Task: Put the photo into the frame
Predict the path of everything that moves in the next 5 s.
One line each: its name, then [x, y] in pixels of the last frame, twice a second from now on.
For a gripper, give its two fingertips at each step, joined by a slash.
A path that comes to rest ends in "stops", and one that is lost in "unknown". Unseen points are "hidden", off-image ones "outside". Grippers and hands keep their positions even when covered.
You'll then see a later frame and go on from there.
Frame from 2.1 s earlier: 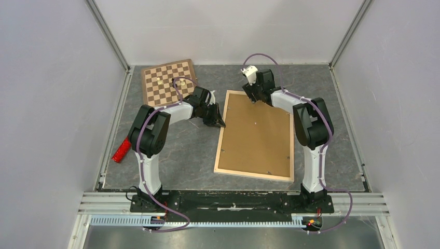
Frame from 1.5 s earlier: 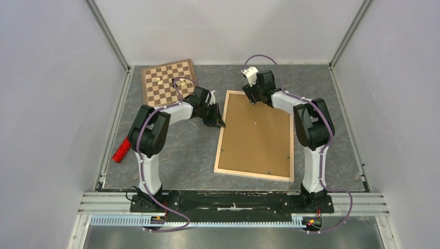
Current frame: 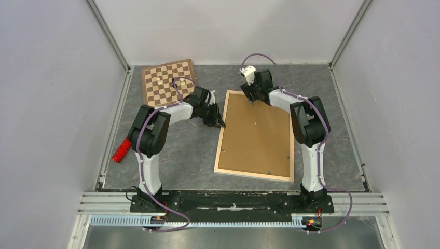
robot's left gripper: [222, 127]/[224, 126] [222, 127]/[225, 126] [222, 127]/[225, 126] [222, 127]/[225, 126] [222, 125]/[224, 124] [221, 120]/[223, 121] [221, 120]/[223, 121] [215, 115]/[224, 121] [212, 113]/[222, 120] stops
robot's right gripper: [250, 96]/[261, 89] [250, 95]/[260, 88] [250, 95]/[260, 88] [252, 95]/[262, 88] [264, 94]/[276, 87] [273, 105]/[285, 98] [270, 98]/[282, 90] [267, 92]/[277, 84] [268, 96]/[275, 88] stops

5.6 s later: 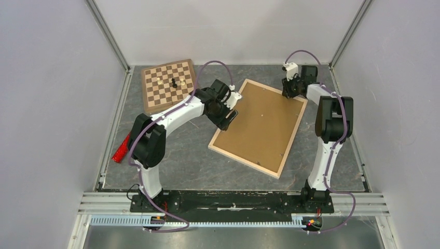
wooden picture frame: [260, 126] [259, 132] [257, 140] [255, 142] [254, 142] [254, 140] stops
robot's left gripper: [217, 120]/[226, 129] [213, 123]/[222, 132] [195, 127]/[207, 132] [197, 136]/[209, 139] [200, 140]/[208, 141] [202, 135]/[208, 136] [203, 124]/[208, 126] [204, 120]/[208, 122] stops
robot's right gripper: [284, 94]/[288, 92] [297, 110]/[301, 110] [300, 128]/[304, 128] [300, 129]/[303, 129] [299, 130]/[302, 130] [299, 129]/[302, 129] [274, 129]/[281, 125] [235, 139]/[237, 131] [216, 147]/[217, 139] [211, 153]/[212, 145] [210, 152]/[210, 145]

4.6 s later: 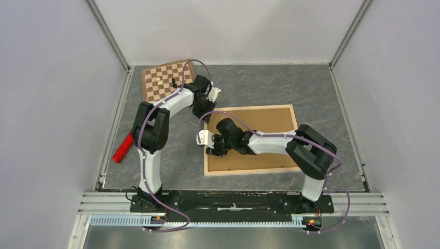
robot's left gripper: [204, 120]/[209, 122] [205, 120]/[209, 122] [205, 120]/[209, 122] [205, 120]/[209, 122] [205, 120]/[209, 122] [205, 120]/[209, 122] [205, 119]/[209, 121] [205, 119]/[209, 121] [203, 117]/[210, 121] [200, 108]/[211, 115] [219, 129]/[225, 143]
robot's right gripper: [211, 153]/[211, 145] [210, 152]/[210, 145] [210, 151]/[210, 144] [209, 150]/[211, 144] [209, 150]/[212, 144] [210, 149]/[213, 143] [209, 148]/[213, 143] [210, 146]/[215, 140] [225, 132]/[231, 124] [252, 127]/[263, 117] [278, 123]/[296, 113]

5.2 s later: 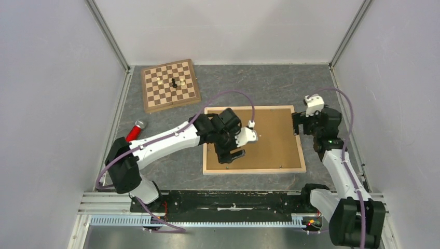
wooden picture frame: [252, 139] [252, 139] [252, 139] [252, 139] [252, 139] [254, 133] [254, 130] stops
robot's left gripper: [227, 146]/[230, 162] [236, 166]/[236, 178] [238, 167]/[239, 176] [239, 171]/[239, 173] [239, 170]/[240, 172] [244, 161]/[245, 163] [246, 158]/[246, 160] [246, 158]/[246, 160] [246, 157]/[246, 159] [247, 156]/[248, 158] [248, 152]/[248, 154]
robot's right gripper: [293, 123]/[313, 118] [305, 126]/[325, 125] [304, 127]/[324, 126] [304, 128]/[323, 127] [297, 131]/[315, 125] [297, 145]/[310, 127] [295, 162]/[302, 142] [294, 162]/[300, 143] [294, 156]/[299, 137] [292, 151]/[298, 134] [293, 143]/[296, 135]

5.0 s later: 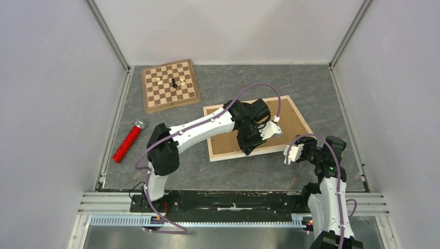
wooden picture frame: [254, 128] [256, 125] [257, 119] [257, 114] [258, 111] [258, 110] [258, 109] [257, 108] [251, 104] [244, 96] [246, 96]
robot's left gripper: [248, 152]/[248, 154] [247, 135]/[251, 148] [247, 112]/[251, 130] [251, 107]/[253, 126] [252, 108]/[254, 126] [254, 113]/[254, 118] [255, 112]/[255, 117] [252, 106]/[253, 111] [246, 100]/[248, 104] [237, 85]/[241, 87] [238, 83]/[242, 83]
robot's right gripper: [293, 143]/[296, 136] [295, 139]/[297, 132] [297, 129]/[299, 122] [296, 126]/[298, 120] [296, 124]/[299, 117] [297, 123]/[299, 116] [295, 124]/[303, 107] [301, 103]/[320, 86] [313, 89]/[338, 81] [313, 86]/[337, 81] [311, 85]/[335, 81]

